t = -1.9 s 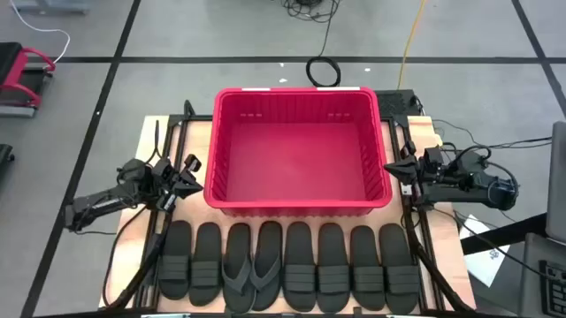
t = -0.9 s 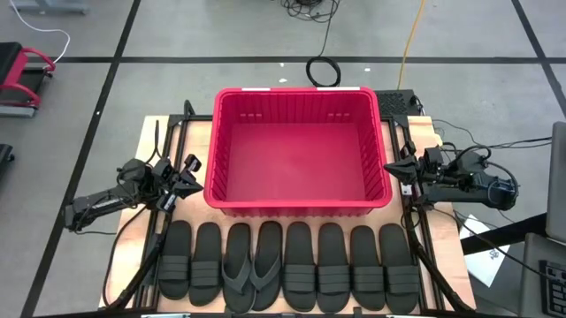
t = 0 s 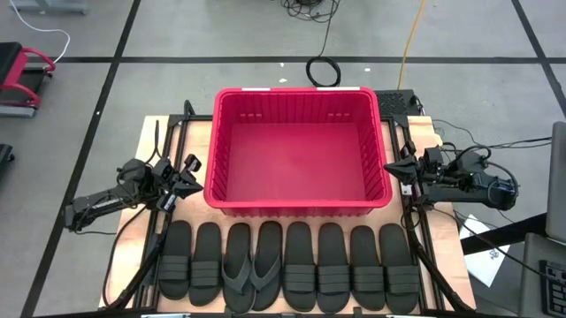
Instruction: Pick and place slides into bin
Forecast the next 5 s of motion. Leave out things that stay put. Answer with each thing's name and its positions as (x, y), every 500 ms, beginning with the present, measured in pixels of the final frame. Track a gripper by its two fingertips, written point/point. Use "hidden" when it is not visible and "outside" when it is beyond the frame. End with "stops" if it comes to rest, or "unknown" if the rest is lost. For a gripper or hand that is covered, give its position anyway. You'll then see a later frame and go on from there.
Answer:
robot's right gripper: (384, 166)/(384, 166) (385, 166)/(385, 166) (391, 160)/(391, 160) (385, 163)/(384, 153) (397, 216)/(389, 205) (408, 250)/(401, 238) (400, 262)/(397, 251) (403, 275)/(401, 266) (399, 279)/(398, 271) (399, 282)/(398, 275) (397, 283)/(395, 276)

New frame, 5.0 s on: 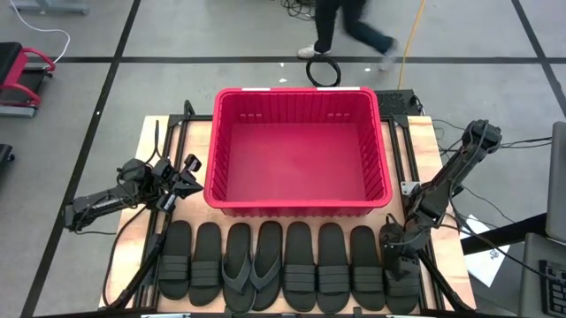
black slide sandal: (399, 269) (399, 269) (399, 269) (400, 268) (400, 268) (401, 269) (404, 274) (395, 263) (372, 203) (353, 137) (351, 135)
robot's right gripper: (397, 283)/(395, 276) (398, 273)/(398, 266) (399, 278)/(397, 270) (400, 284)/(398, 276) (407, 288)/(406, 288) (411, 288)/(411, 288) (419, 290)/(419, 290) (410, 290)/(410, 290) (367, 211)/(367, 210) (354, 151)/(354, 151) (356, 157)/(356, 157)

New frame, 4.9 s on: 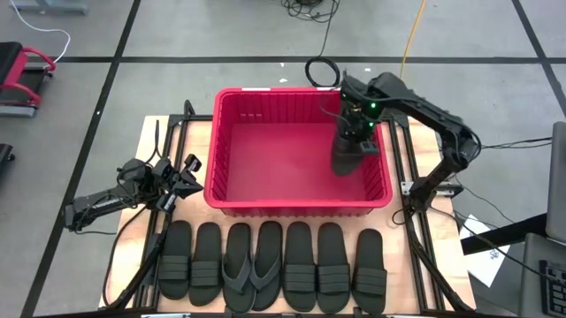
black slide sandal: (350, 133) (353, 143) (348, 155) (348, 163) stops
robot's left gripper: (201, 188)/(201, 190) (201, 188)/(201, 189) (202, 185)/(202, 186) (202, 185)/(202, 186) (205, 186)/(204, 187) (206, 186)/(206, 187) (207, 187)/(207, 188) (212, 184)/(212, 185) stops
robot's right gripper: (352, 153)/(352, 152) (355, 158)/(355, 158) (350, 167)/(350, 166) (349, 173)/(349, 173) (349, 170)/(349, 168) (354, 161)/(354, 154) (389, 183)/(385, 174) (402, 215)/(402, 215) (386, 254)/(386, 254) (380, 269)/(380, 269) (378, 276)/(376, 266)

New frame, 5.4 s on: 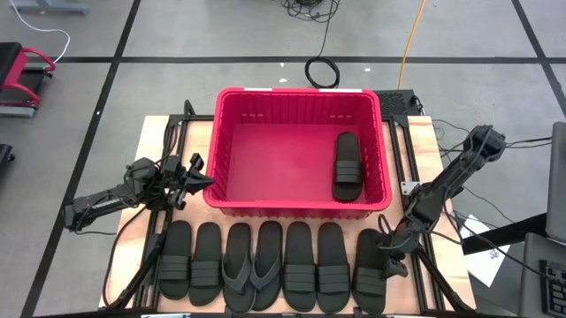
black slide sandal: (370, 271) (369, 273) (372, 287) (367, 261) (352, 186) (355, 125) (332, 134) (324, 155) (322, 158) (321, 162) (320, 165)
robot's right gripper: (380, 281)/(378, 271) (373, 286)/(371, 282) (380, 301)/(380, 301) (392, 293)/(392, 293) (354, 164)/(354, 163) (354, 138)/(354, 137) (334, 147)/(334, 147) (324, 165)/(324, 164) (319, 169)/(319, 169) (320, 171)/(320, 170) (322, 168)/(321, 164)

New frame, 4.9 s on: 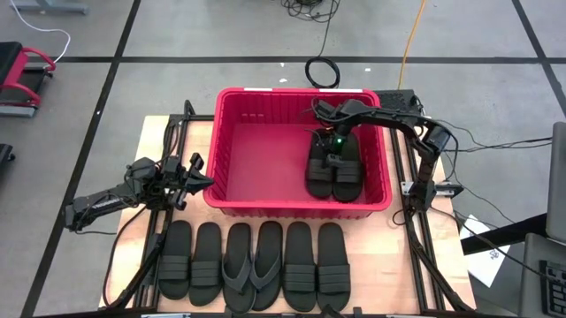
robot's left gripper: (214, 182)/(213, 184) (214, 182)/(213, 183) (210, 176)/(210, 177) (200, 177)/(199, 178) (186, 175)/(185, 176) (176, 173)/(175, 174) (174, 170)/(173, 170) (174, 162)/(174, 163) (229, 161)/(229, 161) (266, 216)/(266, 216) (262, 244)/(262, 244)
robot's right gripper: (322, 168)/(321, 165) (321, 159)/(321, 153) (319, 108)/(318, 108) (318, 155)/(318, 155) (319, 171)/(319, 171) (332, 198)/(332, 198) (340, 189)/(340, 189) (338, 186)/(338, 186) (348, 206)/(348, 206) (356, 223)/(356, 223) (348, 244)/(348, 244)

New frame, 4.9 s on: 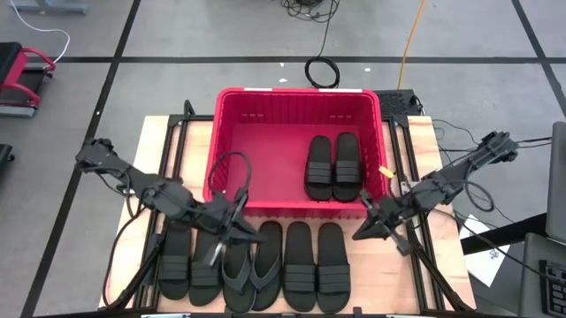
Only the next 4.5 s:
black slide sandal: (333, 268) (333, 268) (333, 268) (333, 268) (333, 270) (338, 279) (345, 267) (327, 181) (301, 129) (286, 139)
robot's left gripper: (264, 240)/(264, 240) (253, 257)/(253, 257) (257, 245)/(257, 245) (259, 239)/(259, 239) (259, 239)/(259, 239) (259, 239)/(259, 239) (258, 241)/(258, 242) (263, 222)/(263, 223) (244, 201)/(244, 201) (228, 174)/(228, 174)
robot's right gripper: (353, 238)/(353, 238) (342, 270)/(342, 270) (349, 275)/(346, 266) (345, 271)/(341, 259) (338, 286)/(335, 276) (342, 287)/(342, 287) (364, 293)/(364, 293) (338, 192)/(338, 191) (304, 135)/(304, 135) (288, 149)/(288, 149)

